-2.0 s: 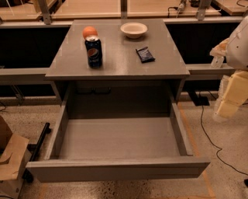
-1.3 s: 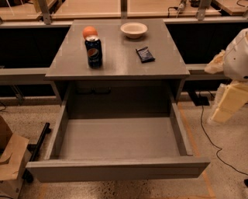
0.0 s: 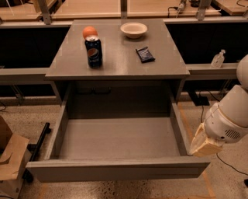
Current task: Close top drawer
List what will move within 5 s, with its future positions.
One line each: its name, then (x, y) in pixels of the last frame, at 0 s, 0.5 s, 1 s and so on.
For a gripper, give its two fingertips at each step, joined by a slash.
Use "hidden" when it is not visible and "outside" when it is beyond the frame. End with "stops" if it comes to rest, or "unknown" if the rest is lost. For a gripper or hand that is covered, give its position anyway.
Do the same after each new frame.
grey drawer: (119, 131) (119, 131) (119, 131) (118, 128) (118, 126) (118, 124) (118, 124) (118, 120) stops
robot gripper: (190, 150)/(192, 154) (189, 160)/(191, 164) (188, 176)/(191, 180) (188, 172)/(191, 176) (188, 159)/(190, 162) (186, 151)/(188, 154) (185, 149)/(187, 152) (174, 124)/(176, 128) (165, 99)/(166, 103) (174, 112)/(176, 116) (184, 136)/(187, 140)

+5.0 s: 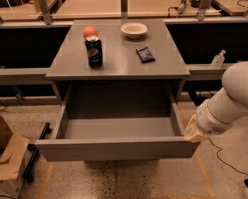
grey drawer: (118, 119) (118, 119) (118, 116) (118, 109) (118, 99) (118, 99) (118, 99) (118, 90) stops
robot gripper: (184, 136)/(187, 140) (183, 156)/(186, 160) (180, 158)/(182, 161) (174, 149)/(176, 152) (164, 130)/(166, 133) (162, 130)/(164, 133) (160, 125)/(162, 128) (160, 120)/(162, 123) (161, 116)/(163, 119) (161, 111)/(163, 114) (162, 108)/(164, 110)

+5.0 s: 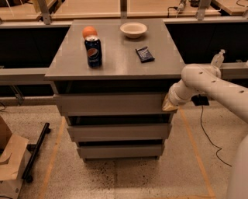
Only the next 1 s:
robot gripper: (162, 108)/(164, 110) (162, 113)/(164, 116) (162, 128)/(164, 131)

